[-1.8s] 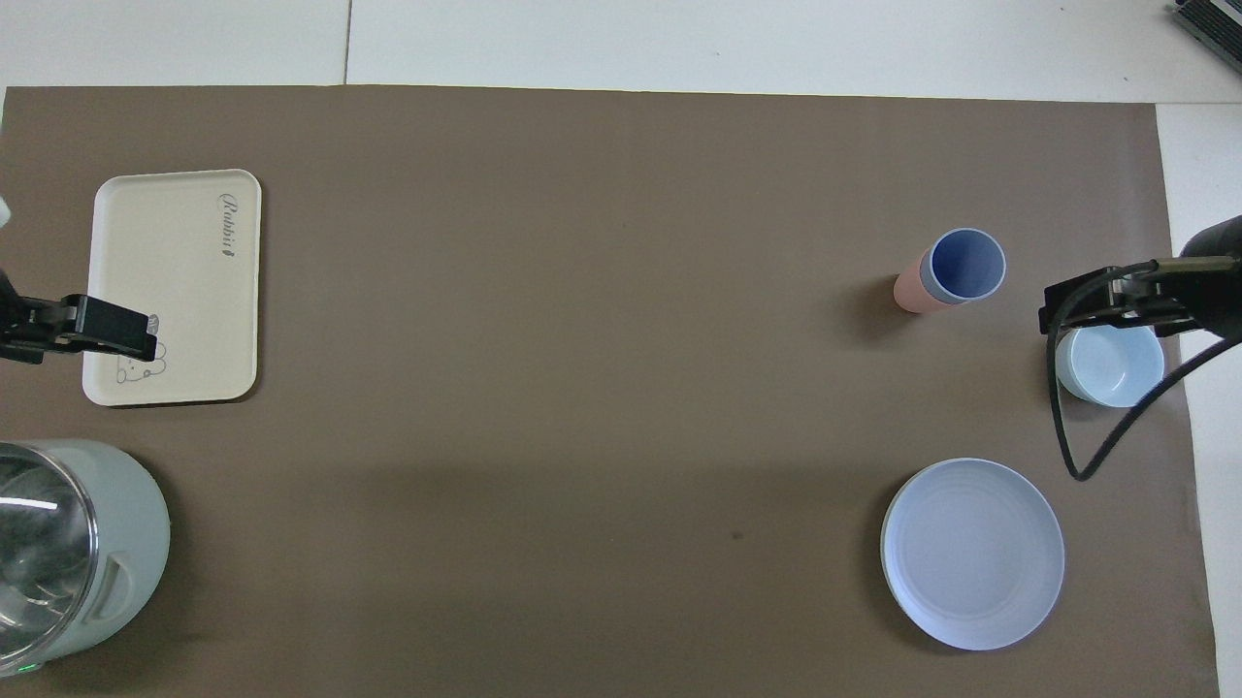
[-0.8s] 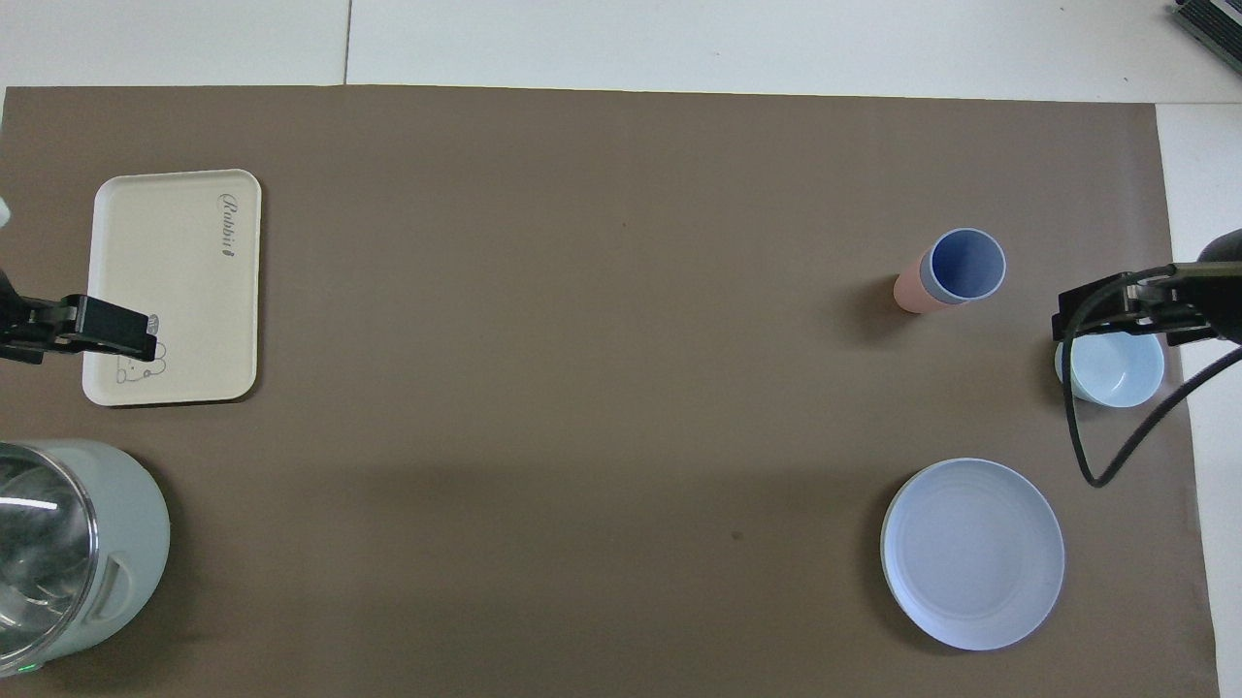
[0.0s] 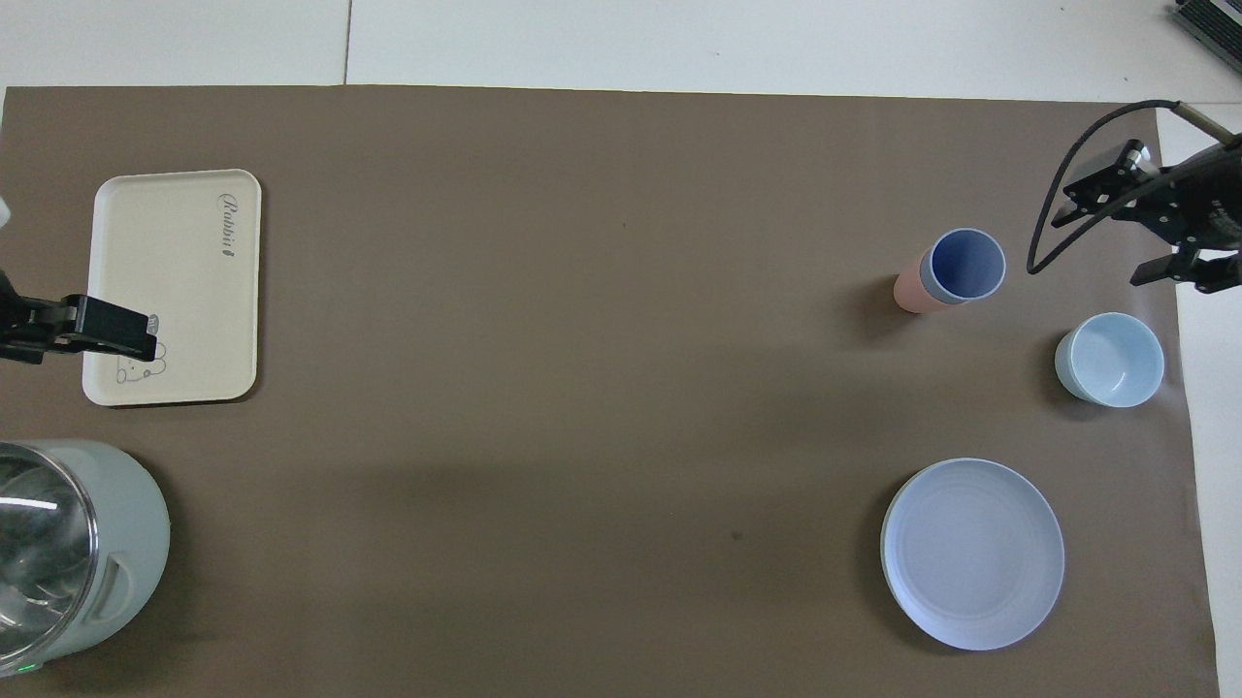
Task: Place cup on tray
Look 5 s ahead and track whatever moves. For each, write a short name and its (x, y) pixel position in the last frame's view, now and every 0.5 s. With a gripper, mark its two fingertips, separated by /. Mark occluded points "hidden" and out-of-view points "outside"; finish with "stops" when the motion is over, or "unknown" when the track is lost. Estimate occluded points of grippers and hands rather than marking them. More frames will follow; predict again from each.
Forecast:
blue cup: (955, 269) (955, 269) (955, 269) (955, 270) (954, 277) (949, 273) (890, 271) (817, 275) (743, 279) (673, 273) (664, 271)
pink cup: (933, 281) (933, 281) (933, 281) (933, 281) (933, 287) (930, 283) (878, 281) (813, 284) (749, 288) (688, 285) (681, 282)
robot's left gripper: (145, 348)/(39, 352) (145, 348)/(39, 352) (145, 348)/(39, 352) (145, 348)/(39, 352) (145, 348)/(39, 352) (145, 348)/(39, 352) (145, 348)/(39, 352) (145, 348)/(39, 352) (145, 348)/(39, 352) (169, 342)/(63, 352) (381, 269)/(287, 313)
robot's right gripper: (1135, 270)/(1062, 217) (1077, 246)/(1028, 191) (1012, 277)/(977, 220) (966, 299)/(940, 240) (955, 321)/(933, 260) (927, 315)/(913, 253) (882, 315)/(868, 260) (804, 327)/(786, 262) (744, 340)/(726, 268) (683, 337)/(675, 264) (678, 333)/(672, 260)

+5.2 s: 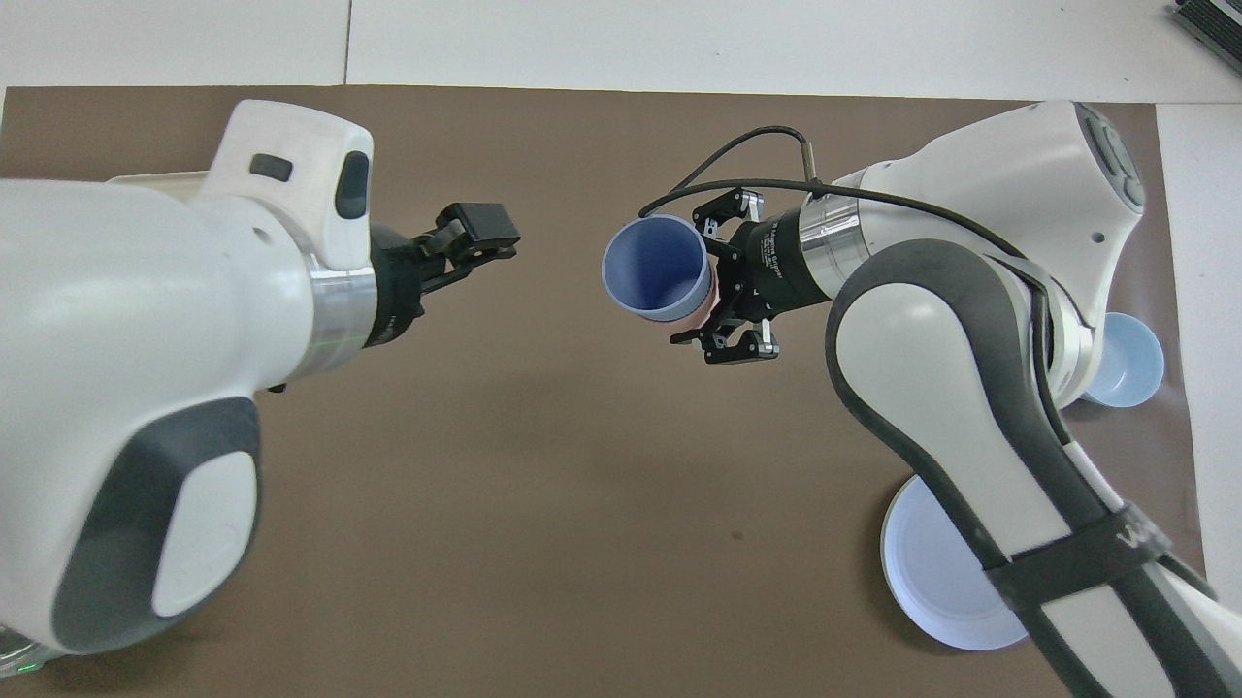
blue cup: (660, 269) (654, 271) (652, 273) (649, 261) (539, 236) (260, 199) (123, 240) (140, 250) (161, 256) stops
pink cup: (677, 281) (672, 283) (671, 285) (677, 281) (700, 278) (761, 269) (838, 258) (881, 262) (901, 271) (919, 284) (924, 289)
robot's left gripper: (501, 242)/(416, 299) (602, 243)/(542, 287) (618, 260)/(594, 277) (618, 271)/(611, 276) (509, 237)/(503, 241) (195, 190)/(190, 195) (37, 252)/(31, 254) (93, 245)/(88, 246) (127, 237)/(78, 256) (53, 242)/outside (212, 317)/(111, 308)
robot's right gripper: (676, 334)/(670, 261) (671, 335)/(665, 262) (672, 336)/(666, 263) (679, 330)/(674, 258) (696, 330)/(689, 258) (758, 314)/(748, 251) (830, 295)/(826, 236) (866, 299)/(864, 243) (882, 308)/(882, 253) (899, 321)/(898, 266) (951, 336)/(948, 271)

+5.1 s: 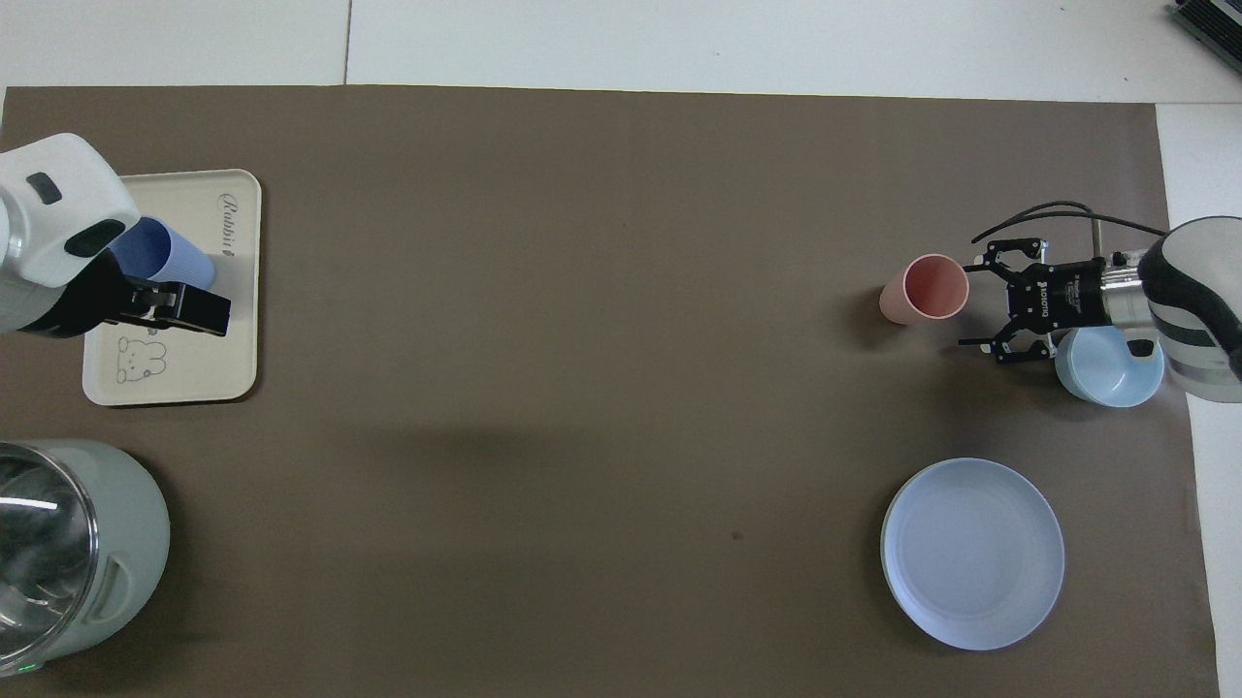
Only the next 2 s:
robot's left gripper: (219, 323)/(118, 313) (155, 319)/(36, 307) (179, 328)/(68, 318) (162, 331)/(52, 324) (171, 337)/(62, 328)
robot's right gripper: (960, 339)/(954, 274) (1041, 348)/(992, 305) (1063, 337)/(993, 321) (1044, 341)/(955, 342) (1096, 321)/(991, 328)

